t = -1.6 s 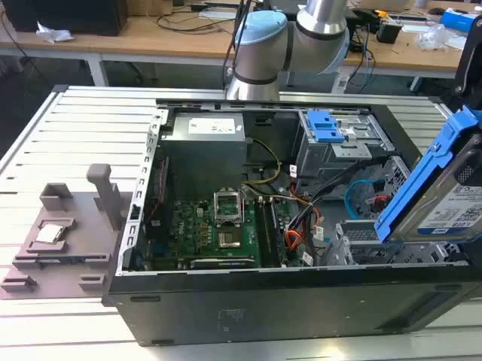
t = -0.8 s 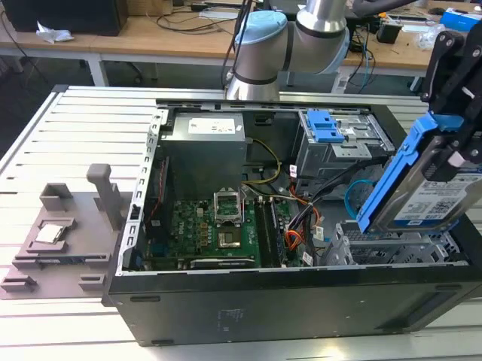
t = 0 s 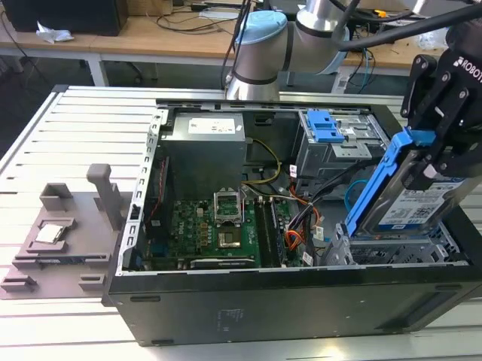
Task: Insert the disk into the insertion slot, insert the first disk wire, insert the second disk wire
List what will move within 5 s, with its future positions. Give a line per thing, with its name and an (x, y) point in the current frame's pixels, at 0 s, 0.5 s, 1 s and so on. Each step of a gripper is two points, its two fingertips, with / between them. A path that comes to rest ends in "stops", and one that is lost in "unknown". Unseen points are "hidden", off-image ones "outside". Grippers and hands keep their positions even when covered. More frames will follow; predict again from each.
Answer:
hard disk in blue caddy: (410, 187) (406, 193) (403, 198) (399, 204) (395, 209) (391, 213) (384, 228) (374, 249) stops
gripper: (400, 164)/(411, 183) (395, 169)/(405, 188) (391, 176)/(400, 195) (386, 183)/(395, 202) (382, 190)/(390, 209) (379, 195)/(387, 213) (378, 192)/(389, 216) (378, 193)/(388, 215) (382, 202)/(383, 206) stops

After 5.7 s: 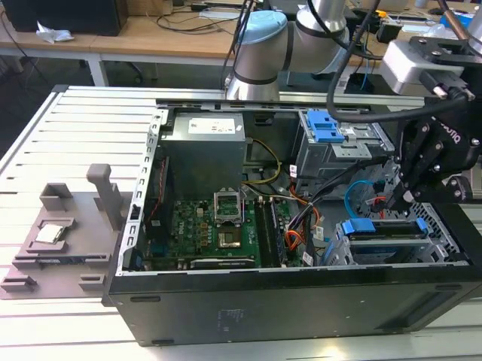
gripper: (390, 204)/(390, 204) (400, 192)/(401, 193) (397, 195)/(397, 195) (395, 191)/(398, 199) (390, 191)/(397, 207) (389, 192)/(395, 208) (391, 198)/(393, 203) (393, 201)/(394, 205) (398, 209)/(400, 213) (398, 213)/(400, 218) (398, 216)/(400, 220)

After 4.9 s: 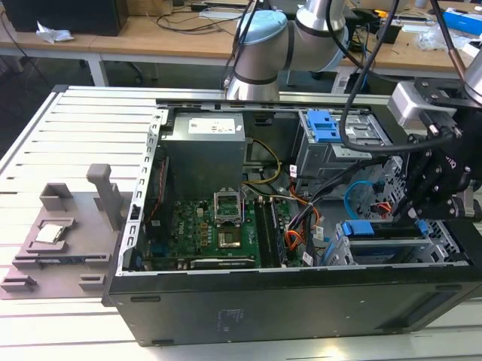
gripper: (398, 215)/(400, 219) (398, 217)/(400, 222) (397, 218)/(399, 223) (397, 215)/(401, 224) (409, 201)/(411, 207) (421, 188)/(421, 188) (421, 187)/(422, 188) (421, 187)/(422, 188) (420, 185)/(423, 191) (418, 182)/(425, 195) (398, 182)/(406, 195)

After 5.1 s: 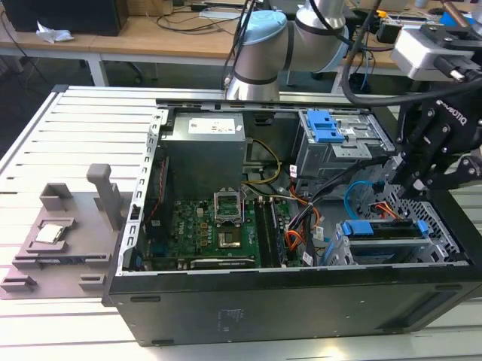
blue SATA cable: (357, 193) (355, 192) (354, 192) (355, 192) (356, 193) (356, 193) (356, 193) (356, 193) (357, 191) (359, 198) (361, 205)
gripper: (394, 181)/(402, 194) (384, 177)/(391, 189) (379, 173)/(387, 185) (377, 175)/(384, 187) (374, 178)/(382, 190) (369, 172)/(377, 184) (365, 177)/(374, 189) (367, 181)/(371, 187) (368, 182)/(371, 186) (375, 199)/(378, 203) (375, 213)/(378, 217)

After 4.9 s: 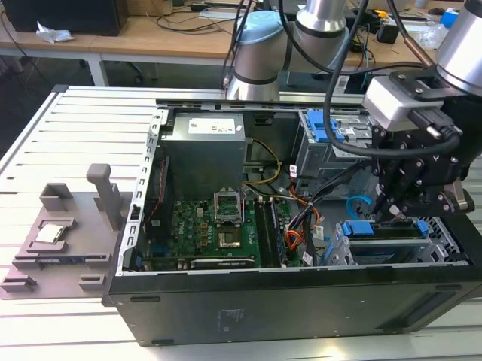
gripper: (376, 212)/(379, 216) (377, 215)/(380, 219) (384, 216)/(386, 220) (386, 215)/(388, 219) (386, 216)/(388, 220) (385, 217)/(388, 221) (386, 215)/(388, 219) (384, 217)/(386, 221) (384, 217)/(386, 221) (382, 219)/(385, 223) (385, 211)/(389, 220)

